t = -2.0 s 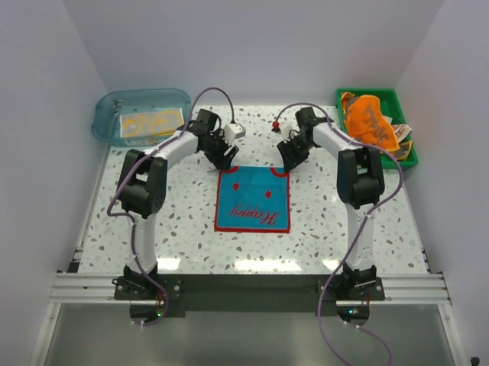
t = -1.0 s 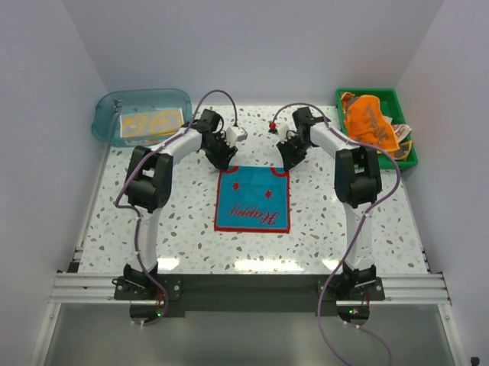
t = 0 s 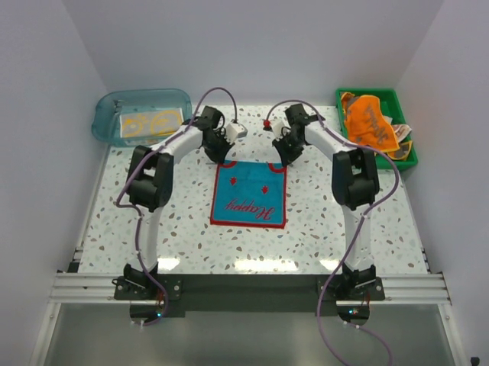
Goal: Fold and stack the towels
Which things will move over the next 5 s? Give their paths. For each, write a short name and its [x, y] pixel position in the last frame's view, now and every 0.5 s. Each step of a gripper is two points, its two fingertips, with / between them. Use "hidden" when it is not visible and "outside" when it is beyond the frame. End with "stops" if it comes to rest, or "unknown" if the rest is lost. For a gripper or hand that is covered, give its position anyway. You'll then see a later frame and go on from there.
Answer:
red and teal towel: [249, 194] [248, 197] [248, 203] [247, 206] [247, 207] [247, 208] [247, 210] [247, 211] [247, 212] [246, 214] [243, 216]
robot's left gripper: [223, 162]/[223, 162] [219, 163]/[219, 163] [215, 190]/[215, 190] [215, 203]/[215, 203] [214, 205]/[214, 205] [213, 204]/[214, 204] [214, 218]/[214, 218] [207, 206]/[222, 211] [218, 207]/[231, 211] [214, 224]/[219, 225] [208, 224]/[221, 226]
robot's right gripper: [284, 165]/[284, 165] [286, 163]/[286, 163] [286, 187]/[286, 187] [285, 201]/[285, 201] [284, 205]/[284, 205] [284, 203]/[284, 203] [283, 215]/[283, 215] [277, 220]/[281, 218] [274, 209]/[280, 207] [277, 223]/[282, 223] [279, 222]/[289, 222]

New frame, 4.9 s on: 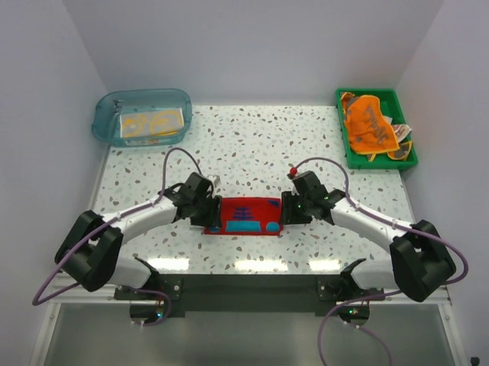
red and teal towel: [244, 216] [241, 217] [240, 217] [241, 218] [241, 219] [242, 219] [242, 218] [248, 203] stops
robot's left gripper: [209, 224]/[221, 226] [200, 223]/[213, 223] [204, 227]/[205, 227] [206, 228]/[206, 228] [206, 228]/[206, 228] [206, 228]/[206, 228] [206, 228]/[207, 228] [212, 213]/[215, 212] [183, 199]/[205, 192] [163, 204]/[183, 193] [163, 204]/[184, 193]
robot's right gripper: [279, 222]/[289, 222] [275, 222]/[284, 223] [277, 227]/[277, 227] [274, 227]/[275, 227] [267, 218]/[271, 218] [272, 225]/[274, 225] [265, 205]/[268, 206] [272, 179]/[279, 179] [233, 200]/[245, 193] [210, 219]/[219, 209] [210, 221]/[217, 212]

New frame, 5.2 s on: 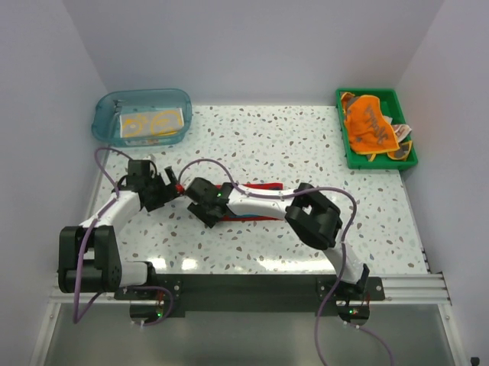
red and teal towel: [248, 202] [249, 203] [249, 203] [247, 203] [238, 193] [199, 141] [179, 118] [156, 120] [152, 122] stops
robot's left gripper: [164, 204]/[184, 193] [175, 204]/[194, 194] [200, 209]/[217, 198] [211, 207]/[224, 196] [214, 190]/[215, 190] [175, 127]/[176, 127] [153, 105]/[153, 105] [135, 116]/[136, 116] [128, 121]/[128, 120] [100, 121]/[122, 113] [137, 113]/[163, 107]
robot's right gripper: [210, 221]/[217, 212] [219, 217]/[219, 217] [219, 210]/[219, 210] [217, 212]/[217, 212] [210, 217]/[224, 206] [230, 205]/[250, 189] [246, 209]/[266, 193] [247, 205]/[266, 189] [246, 203]/[266, 187] [256, 192]/[277, 179] [332, 136]/[357, 142]

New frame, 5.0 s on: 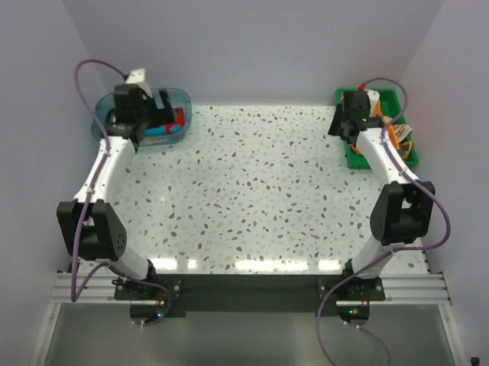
orange and gray towel: [370, 124] [370, 125] [370, 126] [355, 135] [277, 174] [252, 196] [242, 214] stops
robot's left gripper: [148, 118]/[173, 113] [184, 190]/[207, 192] [182, 190]/[205, 193] [182, 190]/[205, 193] [179, 187]/[203, 189] [181, 186]/[204, 186] [190, 188]/[212, 188] [191, 210]/[212, 209] [194, 212]/[212, 211] [198, 215]/[211, 214] [202, 212]/[211, 211]
robot's right gripper: [337, 133]/[361, 140] [344, 122]/[355, 129] [350, 117]/[355, 121] [352, 117]/[352, 117] [275, 134]/[275, 134] [260, 206]/[274, 200] [259, 190]/[268, 186] [253, 187]/[260, 183] [256, 184]/[256, 184] stops

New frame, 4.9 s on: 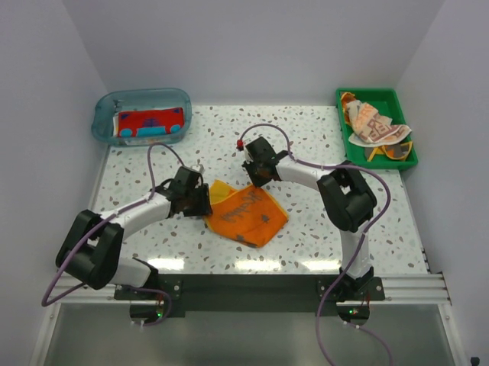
orange and gray towel: [243, 213] [241, 213] [236, 205] [228, 143] [241, 119] [246, 154] [250, 159] [251, 171] [252, 180] stops
robot's left gripper: [201, 213]/[212, 212] [206, 207]/[208, 207] [204, 191]/[205, 191] [197, 86]/[198, 86] [180, 83]/[180, 84] [197, 77]/[198, 78] [218, 104]/[218, 104] [219, 131]/[219, 131] [218, 169]/[219, 169] [221, 189]/[221, 189] [211, 195]/[219, 195]
robot's right gripper: [255, 184]/[255, 184] [255, 184]/[255, 184] [261, 183]/[261, 183] [276, 90]/[276, 90] [299, 84]/[299, 84] [300, 78]/[300, 78] [282, 106]/[282, 106] [283, 123]/[283, 123] [285, 166]/[285, 166] [285, 187]/[285, 187] [285, 197]/[289, 197]

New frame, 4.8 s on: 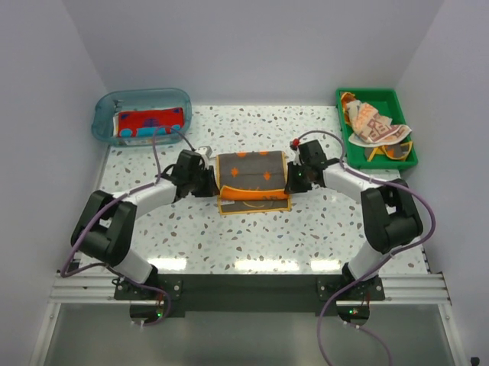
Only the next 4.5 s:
orange and gray towel: [253, 182] [253, 183] [253, 183] [253, 183] [254, 189] [255, 196] stops
robot's left gripper: [214, 192]/[219, 192] [203, 202]/[222, 200] [199, 203]/[220, 200] [211, 205]/[221, 203] [225, 202]/[231, 201] [219, 202]/[230, 202] [226, 163]/[233, 163] [219, 164]/[234, 164] [212, 138]/[230, 151] [217, 148]/[230, 161]
robot's right gripper: [285, 192]/[287, 192] [284, 210]/[291, 209] [258, 189]/[270, 185] [268, 199]/[275, 198] [282, 207]/[287, 207] [285, 212]/[290, 212] [279, 163]/[281, 163] [282, 167]/[285, 167] [289, 148]/[295, 144] [285, 167]/[290, 162]

